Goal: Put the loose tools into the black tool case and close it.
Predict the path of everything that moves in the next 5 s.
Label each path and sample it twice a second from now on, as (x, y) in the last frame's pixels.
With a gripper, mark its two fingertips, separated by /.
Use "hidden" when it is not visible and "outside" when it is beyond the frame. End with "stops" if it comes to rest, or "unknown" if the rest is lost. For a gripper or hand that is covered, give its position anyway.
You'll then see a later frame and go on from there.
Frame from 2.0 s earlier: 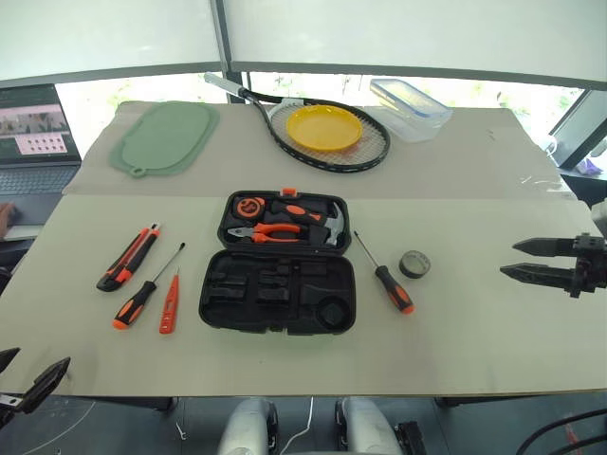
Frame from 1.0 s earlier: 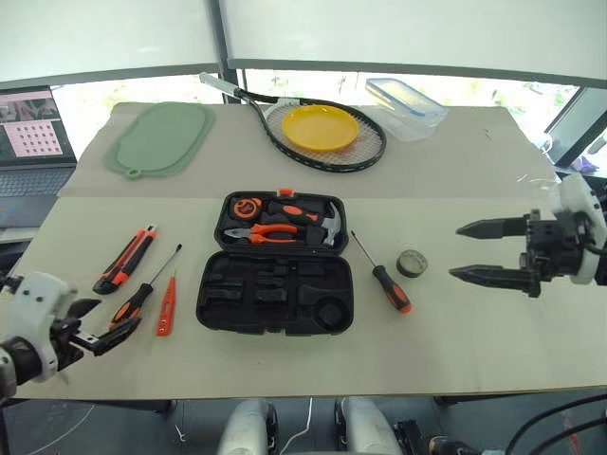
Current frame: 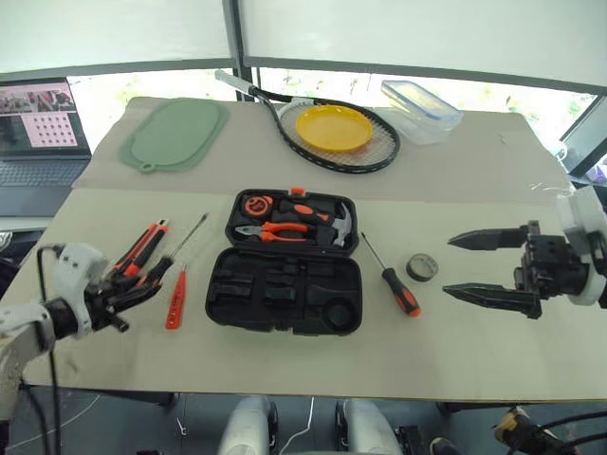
black and orange screwdriver: (166, 264) (268, 242) (270, 258) (277, 255) (275, 255) (275, 256) (274, 257) (274, 257) (270, 257) stops
black and orange screwdriver: (396, 283) (395, 282) (398, 283) (401, 283) (400, 283) (399, 283) (398, 282) (398, 282) (395, 282) (394, 282) (421, 308)
left gripper: (148, 277)/(161, 285) (246, 234)/(249, 253) (253, 248)/(256, 264) (256, 239)/(254, 272) (257, 240)/(255, 267) (263, 246)/(261, 262) (268, 251)/(267, 258) (280, 195)/(281, 233) (291, 235)/(291, 285) (284, 225)/(286, 277) (257, 235)/(262, 282)
right gripper: (448, 243)/(442, 288) (447, 252)/(440, 299) (444, 251)/(431, 298) (440, 243)/(424, 287) (439, 245)/(422, 288) (439, 247)/(420, 287) (439, 248)/(418, 286) (478, 301)/(445, 324) (434, 293)/(406, 312) (406, 291)/(386, 300) (444, 319)/(427, 329)

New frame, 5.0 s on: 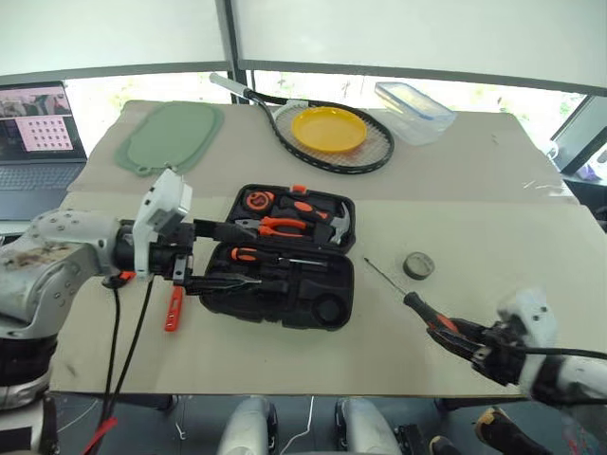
black and orange screwdriver: (421, 308) (385, 294) (336, 279) (304, 274) (304, 274) (306, 275) (307, 275) (306, 276) (303, 277) (307, 277) (310, 277)
left gripper: (257, 235)/(262, 282) (241, 243)/(247, 289) (233, 245)/(241, 291) (230, 245)/(239, 290) (230, 245)/(239, 288) (227, 245)/(238, 288) (216, 245)/(235, 284) (84, 333)/(129, 344) (161, 305)/(170, 306) (171, 303)/(177, 307) (173, 299)/(177, 304)
right gripper: (444, 319)/(427, 329) (413, 298)/(401, 313) (362, 277)/(358, 293) (320, 258)/(316, 290) (306, 250)/(305, 259) (296, 264)/(295, 270) (302, 238)/(300, 247) (372, 233)/(377, 282) (368, 251)/(370, 300) (366, 255)/(363, 305) (367, 257)/(361, 308)

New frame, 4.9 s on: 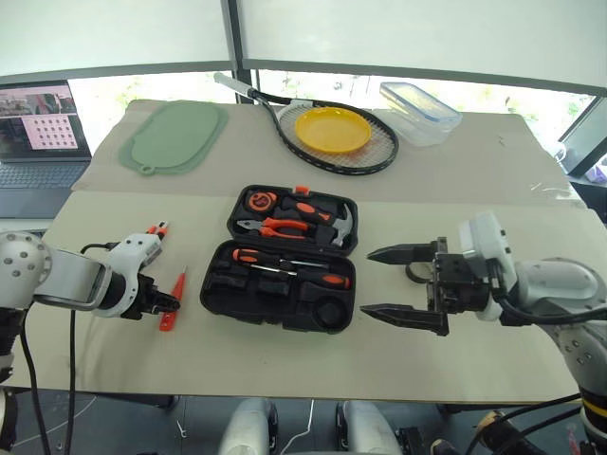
orange voltage tester pen: (174, 302) (162, 290) (200, 268) (246, 262) (258, 274) stops
left gripper: (176, 301)/(180, 306) (161, 290)/(166, 296) (192, 264)/(193, 275) (236, 255)/(232, 269) (251, 265)/(244, 277) (251, 265)/(241, 280) (246, 264)/(235, 282) (250, 260)/(250, 270) (260, 268)/(259, 274) (247, 268)/(246, 274) (221, 269)/(225, 278)
right gripper: (366, 257)/(360, 308) (370, 260)/(364, 310) (376, 261)/(370, 310) (381, 264)/(372, 311) (384, 270)/(374, 318) (382, 269)/(371, 316) (381, 268)/(368, 315) (380, 266)/(367, 312) (381, 265)/(370, 312) (380, 262)/(368, 308) (375, 261)/(364, 305)

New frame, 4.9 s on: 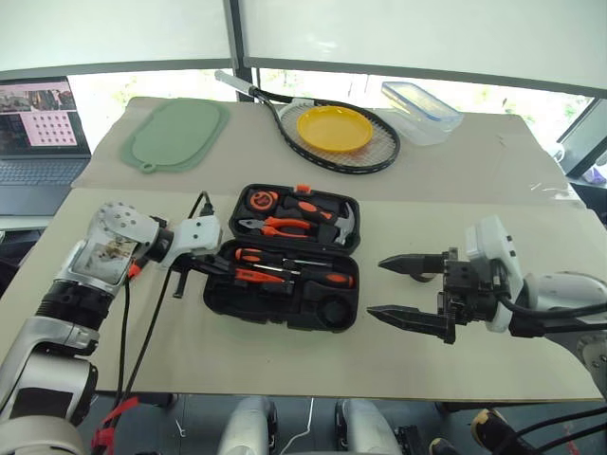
orange and black utility knife: (137, 253) (132, 256) (138, 252) (129, 258) (134, 253) (151, 230) (196, 260) (242, 289) (259, 302) stops
left gripper: (235, 268)/(234, 276) (166, 272)/(186, 286) (70, 295)/(110, 309) (103, 242)/(134, 258) (122, 245)/(143, 256) (150, 230)/(162, 240) (188, 256)/(193, 269) (226, 282)/(225, 299) (236, 295)/(233, 312) (228, 299)/(225, 311) (223, 302)/(221, 310)
right gripper: (377, 264)/(366, 309) (364, 247)/(354, 291) (350, 231)/(343, 275) (341, 239)/(337, 284) (351, 242)/(343, 288) (363, 242)/(353, 287) (369, 244)/(356, 289) (375, 246)/(360, 290) stops

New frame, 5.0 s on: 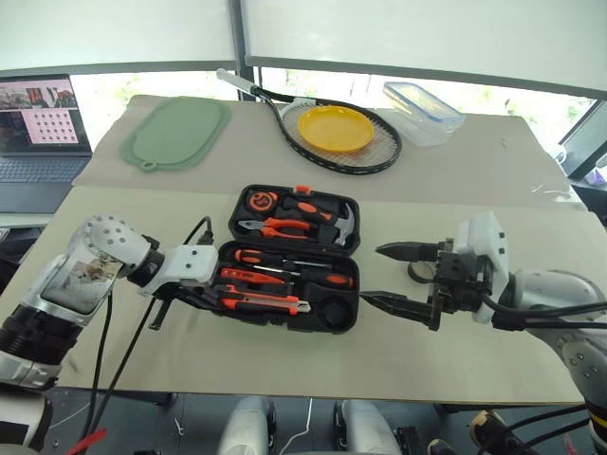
black tape roll: (423, 269) (423, 269) (422, 269) (423, 269) (423, 269) (419, 267) (415, 266) (406, 262) (389, 255) (360, 271) (338, 301)
left gripper: (223, 302)/(221, 310) (228, 298)/(225, 305) (232, 294)/(230, 300) (254, 294)/(251, 301) (276, 295)/(273, 301) (277, 276)/(277, 303) (278, 258)/(280, 304) (276, 254)/(280, 305) (275, 254)/(280, 305) (273, 256)/(277, 306) (271, 258)/(274, 308)
right gripper: (376, 250)/(358, 294) (375, 251)/(358, 295) (374, 252)/(358, 296) (371, 253)/(356, 296) (369, 254)/(353, 296) (418, 250)/(398, 285) (466, 246)/(443, 275) (436, 249)/(416, 270) (397, 251)/(385, 264) (356, 272)/(347, 283) (334, 303)/(326, 317)

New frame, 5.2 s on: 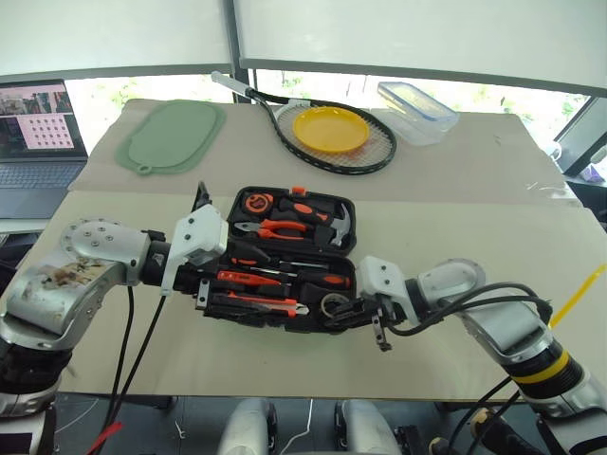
black tool case: (282, 262) (284, 263) (291, 265) (298, 268) (307, 273) (311, 297) (309, 296) (309, 296) (307, 296) (312, 282) (323, 258)
black and orange screwdriver: (269, 262) (271, 263) (277, 266) (283, 269) (290, 275) (293, 294) (291, 294) (291, 294) (289, 294) (293, 289) (303, 277)
black and orange screwdriver: (309, 277) (311, 279) (318, 280) (325, 282) (335, 285) (340, 310) (338, 309) (337, 310) (336, 310) (340, 300) (349, 287)
orange voltage tester pen: (250, 279) (250, 280) (258, 284) (266, 289) (275, 297) (275, 317) (274, 317) (273, 317) (271, 318) (279, 313) (289, 299)
orange and black utility knife: (262, 305) (261, 307) (270, 311) (279, 315) (291, 323) (289, 346) (288, 346) (288, 347) (286, 348) (294, 340) (306, 325)
black tape roll: (336, 307) (332, 315) (342, 315) (352, 316) (365, 319) (371, 349) (368, 348) (368, 348) (366, 349) (373, 337) (381, 321)
left gripper: (270, 259)/(273, 309) (269, 264)/(268, 315) (254, 269)/(254, 304) (240, 274)/(239, 293) (230, 283)/(230, 289) (230, 308)/(229, 316) (186, 285)/(199, 305) (216, 259)/(225, 274) (246, 248)/(246, 254) (244, 245)/(243, 250) (251, 231)/(249, 239)
right gripper: (332, 310)/(324, 324) (324, 316)/(331, 345) (344, 302)/(348, 323) (363, 289)/(366, 302) (383, 285)/(385, 292) (392, 318)/(394, 326) (432, 285)/(422, 302) (403, 265)/(395, 278) (372, 256)/(369, 262) (377, 244)/(376, 249) (391, 231)/(391, 238)

